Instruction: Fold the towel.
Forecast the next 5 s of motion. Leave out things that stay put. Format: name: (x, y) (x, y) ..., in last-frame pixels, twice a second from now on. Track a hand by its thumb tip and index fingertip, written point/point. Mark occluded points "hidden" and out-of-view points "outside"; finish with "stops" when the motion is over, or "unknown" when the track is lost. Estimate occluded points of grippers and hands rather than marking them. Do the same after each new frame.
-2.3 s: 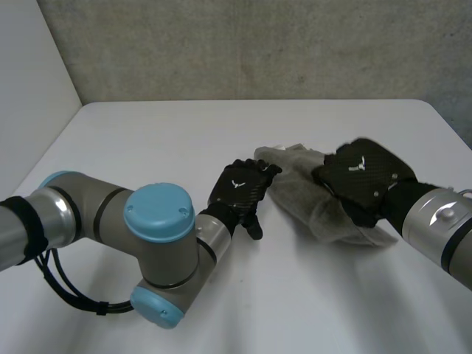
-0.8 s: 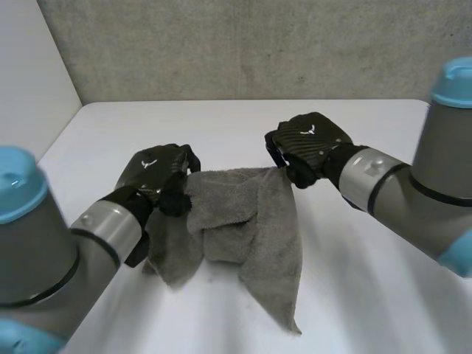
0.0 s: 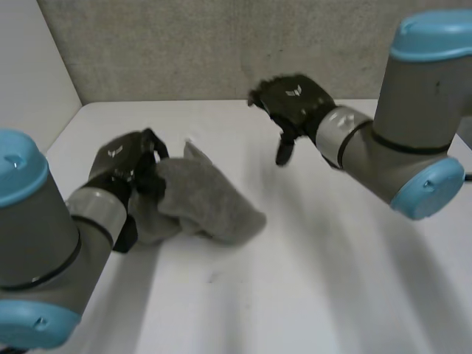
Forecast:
gray towel: (195, 198) (190, 193) (185, 189) (217, 235) (225, 253) (225, 257) (226, 257) (221, 259) (212, 262) (212, 262) (210, 256)
left robot hand: (160, 190)/(165, 161) (146, 190)/(151, 158) (133, 190)/(138, 155) (196, 281)/(207, 220) (185, 257)/(195, 198) (180, 254)/(194, 207) (188, 269)/(203, 240) (184, 267)/(204, 228) (185, 260)/(211, 207) (195, 269)/(215, 236) (198, 230)/(213, 205)
right robot hand: (281, 163)/(250, 103) (272, 168)/(252, 123) (262, 173)/(255, 143) (300, 192)/(286, 172) (311, 222)/(291, 197) (313, 240)/(290, 211) (314, 243)/(291, 214) (312, 245)/(289, 216) (308, 247)/(287, 220) (310, 246)/(288, 219) (309, 216)/(289, 191)

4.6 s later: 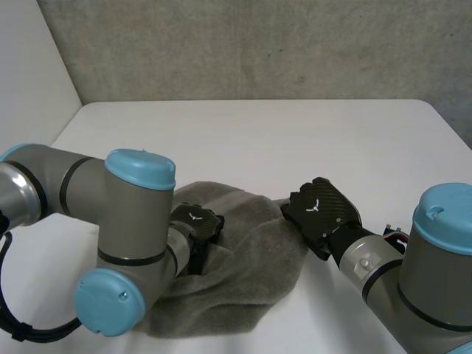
gray towel: (212, 262) (210, 254) (210, 95) (218, 142) (223, 201) (223, 201) (220, 201) (214, 199) (206, 195) (236, 159) (243, 131)
left robot hand: (195, 272)/(215, 242) (199, 220)/(212, 196) (151, 109)/(160, 88) (146, 173)/(156, 151) (149, 240)/(160, 218) (147, 247)/(160, 225) (131, 221)/(142, 202) (131, 176)/(140, 158) (115, 159)/(128, 144) (99, 153)/(111, 136) (115, 93)/(124, 76)
right robot hand: (310, 246)/(288, 219) (308, 208)/(289, 184) (296, 103)/(277, 80) (285, 171)/(266, 150) (279, 237)/(260, 218) (281, 236)/(262, 217) (281, 237)/(261, 205) (298, 253)/(281, 196) (283, 242)/(270, 201) (355, 128)/(340, 105) (341, 79)/(327, 59)

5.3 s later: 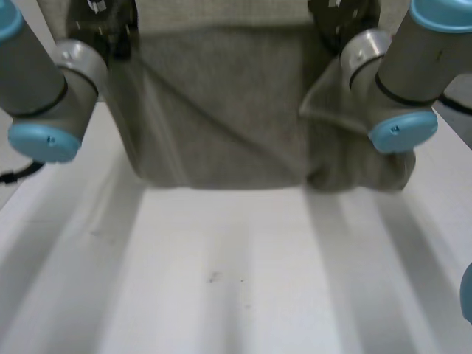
gray towel: (247, 114) (212, 117) (215, 176) (215, 176) (214, 176) (220, 176) (235, 176) (250, 184) (264, 219) (271, 212) (269, 204)
left robot hand: (124, 56)/(133, 40) (110, 110)/(120, 91) (108, 192)/(118, 176) (96, 181)/(105, 164) (95, 178)/(105, 161) (94, 185)/(105, 168) (94, 207)/(107, 190) (98, 226)/(113, 207) (118, 225)/(137, 203) (166, 177)/(177, 157) (165, 179)/(176, 159)
right robot hand: (332, 49)/(319, 31) (303, 139)/(282, 116) (314, 226)/(298, 195) (327, 231)/(319, 184) (310, 232)/(307, 189) (317, 225)/(314, 188) (360, 205)/(349, 176) (398, 197)/(379, 176) (410, 237)/(384, 220) (367, 198)/(350, 182) (368, 179)/(353, 161)

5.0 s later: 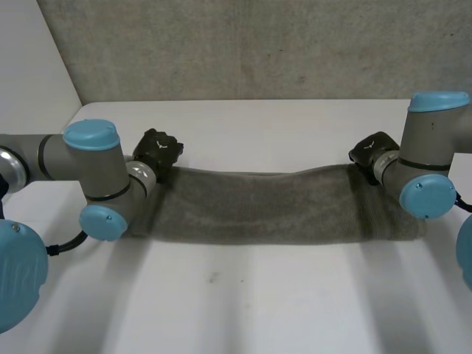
gray towel: (269, 204) (269, 205) (281, 206) (292, 207) (304, 208) (291, 209) (283, 211) (280, 212) (280, 213) (276, 214) (262, 215)
left robot hand: (165, 179)/(176, 159) (156, 186)/(178, 137) (154, 195)/(174, 140) (153, 205)/(170, 142) (151, 215)/(167, 145) (148, 210)/(164, 140) (156, 208)/(173, 136) (190, 210)/(211, 138) (237, 224)/(260, 160) (194, 224)/(201, 167) (182, 207)/(187, 135)
right robot hand: (368, 179)/(353, 161) (373, 182)/(351, 138) (399, 194)/(379, 156) (424, 206)/(407, 174) (450, 218)/(435, 192) (309, 210)/(295, 188) (257, 208)/(237, 176) (327, 226)/(295, 164) (350, 260)/(323, 206) (342, 244)/(321, 211) (303, 216)/(286, 187)

